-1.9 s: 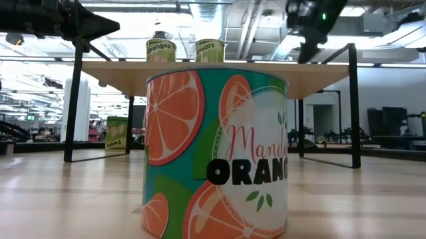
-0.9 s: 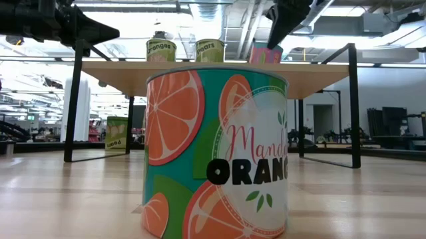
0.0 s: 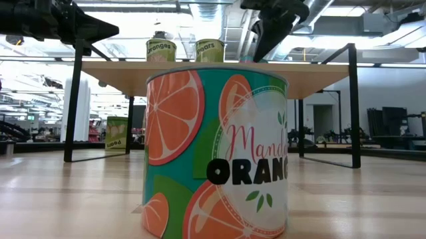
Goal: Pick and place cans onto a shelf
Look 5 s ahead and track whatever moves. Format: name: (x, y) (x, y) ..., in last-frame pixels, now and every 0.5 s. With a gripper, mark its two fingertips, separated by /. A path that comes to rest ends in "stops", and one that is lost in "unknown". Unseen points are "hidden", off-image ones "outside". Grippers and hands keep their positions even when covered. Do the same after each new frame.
robot's left gripper: (118, 30)/(118, 30) (118, 31)/(118, 31) (118, 29)/(118, 29) (118, 30)/(118, 30) (118, 30)/(118, 30) (118, 32)/(118, 32) (119, 33)/(119, 33) (118, 41)/(118, 41) (118, 45)/(118, 45) (114, 38)/(114, 38) (105, 20)/(105, 20)
robot's right gripper: (255, 62)/(254, 62) (254, 57)/(254, 58) (254, 57)/(253, 57) (250, 53)/(248, 55) (251, 54)/(249, 56) (252, 31)/(251, 34) (271, 30)/(271, 30) (264, 55)/(264, 55) stops

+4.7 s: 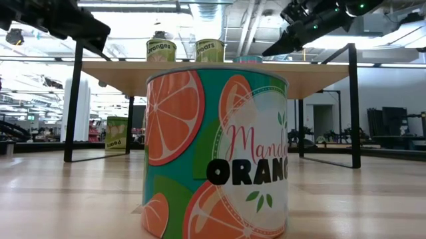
white can with pineapple label: hidden hidden hidden hidden hidden hidden hidden hidden (111, 35) (150, 56) hidden
robot's left gripper: (109, 32)/(109, 32) (103, 21)/(103, 21) (81, 16)/(81, 16) outside outside outside outside outside (108, 21)/(108, 21) (149, 42)/(149, 42) (178, 71)/(178, 71)
robot's right gripper: (262, 54)/(262, 54) (262, 54)/(262, 54) (261, 53)/(261, 53) (260, 52)/(260, 52) (255, 44)/(255, 45) (254, 42)/(254, 42) (254, 42)/(254, 42) (264, 29)/(264, 29) (266, 22)/(266, 22) stops

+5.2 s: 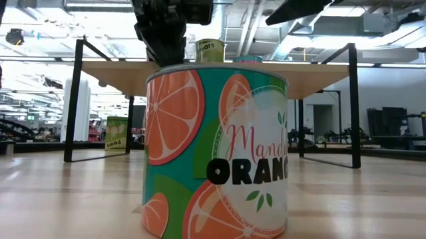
robot's left gripper: (181, 81)/(181, 81) (184, 83)/(184, 81) (179, 13)/(178, 13) (142, 10)/(142, 10) outside (100, 4)/(100, 4) (91, 8)/(91, 8) (95, 3)/(95, 3) (99, 2)/(99, 2) (103, 5)/(103, 5) (103, 5)/(103, 5)
robot's right gripper: (267, 22)/(267, 22) (268, 19)/(268, 19) (270, 19)/(270, 19) (268, 8)/(268, 8) (268, 9)/(268, 10) (268, 9)/(268, 9) (269, 10)/(269, 10) outside outside (189, 38)/(189, 48) (186, 81)/(187, 84)

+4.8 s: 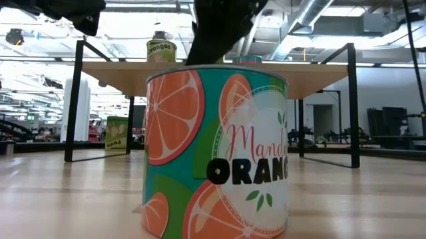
white can with pineapple label: hidden hidden hidden hidden hidden hidden (187, 24) (227, 3) (271, 23) (293, 47) (288, 52)
robot's right gripper: (185, 79)/(186, 81) (187, 85)/(189, 87) (187, 86)/(189, 88) (190, 98)/(192, 100) (192, 102)/(192, 103) (192, 104)/(193, 104) (192, 51)/(192, 52) outside (276, 1)/(276, 1) (288, 35)/(288, 36) (280, 43)/(280, 44)

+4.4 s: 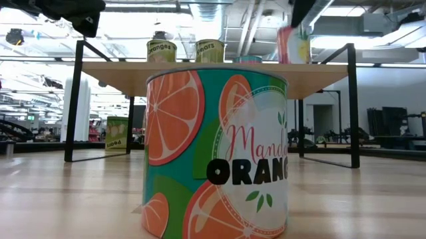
white can with pineapple label: (294, 46) (289, 51) (285, 56) (281, 61) stops
robot's right gripper: (292, 30)/(292, 30) (281, 42)/(281, 42) (281, 46)/(281, 46) (277, 47)/(278, 50) (279, 17)/(278, 22) outside outside outside outside outside outside

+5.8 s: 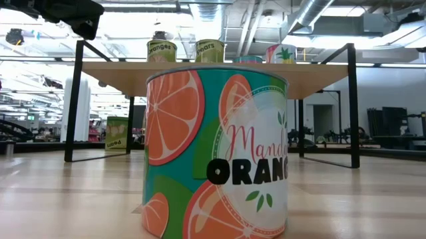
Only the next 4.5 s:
green oranges can: hidden (204, 0) (175, 11) (159, 66) (136, 112) (102, 134) (91, 138) (99, 138) (109, 138) (117, 138)
robot's left gripper: (102, 11)/(102, 11) (102, 10)/(102, 10) (102, 10)/(102, 10) (104, 15)/(104, 15) (104, 15)/(104, 15) (89, 0)/(89, 0) outside (5, 19)/outside (47, 84)/(19, 97) (89, 101)/(74, 114)
robot's right gripper: outside outside outside (160, 11)/(160, 12) outside (168, 17)/(168, 17) (184, 4)/(184, 4) (189, 7)/(189, 7) stops

